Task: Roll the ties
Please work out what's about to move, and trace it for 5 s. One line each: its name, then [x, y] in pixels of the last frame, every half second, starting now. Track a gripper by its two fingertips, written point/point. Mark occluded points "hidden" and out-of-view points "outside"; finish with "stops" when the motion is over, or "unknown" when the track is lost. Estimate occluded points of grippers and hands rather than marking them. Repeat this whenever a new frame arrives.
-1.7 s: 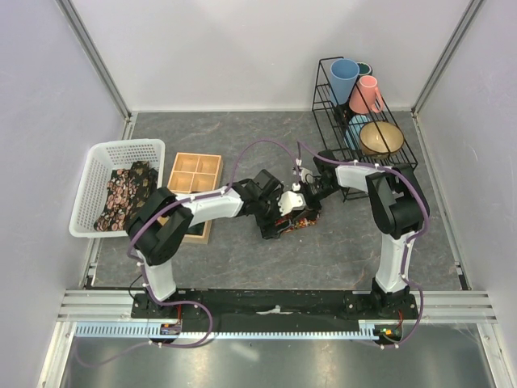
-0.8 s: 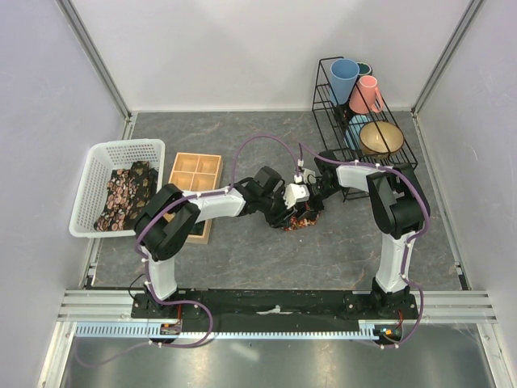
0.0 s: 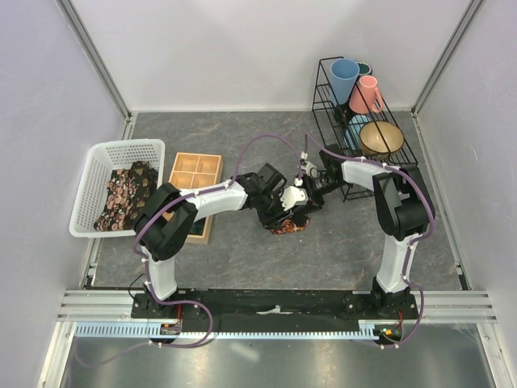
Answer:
robot's left gripper: [275, 219]/[278, 228] [274, 218]/[277, 229] [277, 212]/[283, 232] [287, 206]/[294, 228] [290, 219]/[292, 227] [288, 220]/[291, 228] [285, 222]/[287, 230] [285, 222]/[287, 230] [285, 222]/[288, 230] [290, 220]/[293, 229] [290, 221]/[293, 229]
robot's right gripper: [288, 212]/[295, 215] [286, 217]/[286, 217] [296, 220]/[296, 220] [296, 220]/[296, 220] [296, 220]/[296, 220] [297, 215]/[307, 216] [290, 216]/[299, 219] [292, 213]/[300, 215] [288, 212]/[301, 216] [288, 215]/[301, 220] [290, 213]/[305, 215]

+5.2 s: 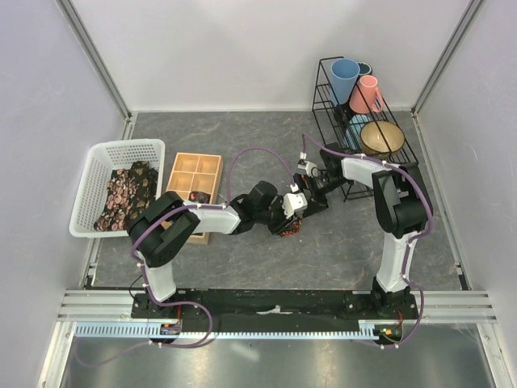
red patterned tie: [290, 226] [289, 226] [289, 226] [289, 226] [290, 225] [290, 221] [285, 206] [275, 185] [261, 160] [253, 162] [248, 163]
robot's left gripper: [290, 221]/[293, 229] [290, 220]/[293, 229] [290, 220]/[293, 229] [290, 221]/[293, 229] [285, 217]/[293, 240] [277, 197]/[289, 222] [255, 186]/[272, 203] [235, 160]/[251, 173] [243, 180]/[254, 182] [244, 171]/[253, 171] [247, 169]/[253, 167]
robot's right gripper: [289, 213]/[303, 215] [288, 216]/[296, 220] [289, 217]/[298, 221] [292, 220]/[292, 220] [293, 220]/[293, 220] [295, 217]/[295, 217] [294, 210]/[294, 210] [286, 175]/[286, 175] [270, 159]/[270, 159] [261, 160]/[261, 160] [255, 163]/[255, 163]

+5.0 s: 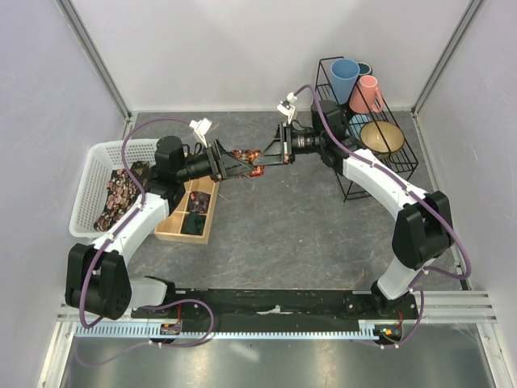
red patterned tie: [248, 163] [247, 164] [236, 162] [214, 164] [200, 163] [203, 169] [205, 173] [204, 178] [199, 182] stops
robot's left gripper: [247, 169]/[253, 167] [248, 169]/[252, 167] [237, 168]/[243, 168] [204, 166]/[212, 175] [192, 162]/[202, 167] [198, 173]/[209, 172] [201, 177]/[212, 175] [198, 184]/[209, 181] [193, 189]/[204, 186] [194, 189]/[206, 187] [189, 187]/[208, 186]
robot's right gripper: [255, 163]/[255, 163] [254, 164]/[254, 164] [258, 156]/[266, 157] [276, 139]/[291, 132] [288, 145]/[305, 140] [292, 147]/[310, 142] [293, 147]/[310, 143] stops

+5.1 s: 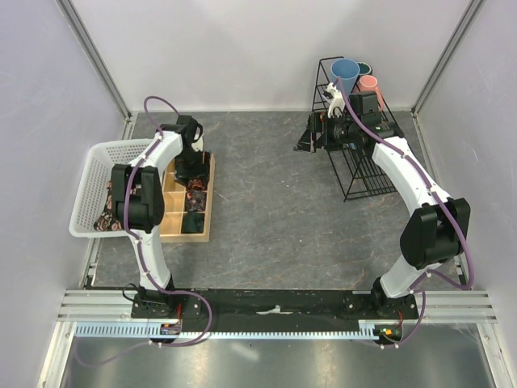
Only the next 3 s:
robot's left gripper: [189, 187]/[208, 186] [189, 183]/[212, 182] [187, 179]/[209, 178] [187, 173]/[210, 172] [189, 181]/[211, 181] [190, 181]/[212, 180] [182, 160]/[207, 161]

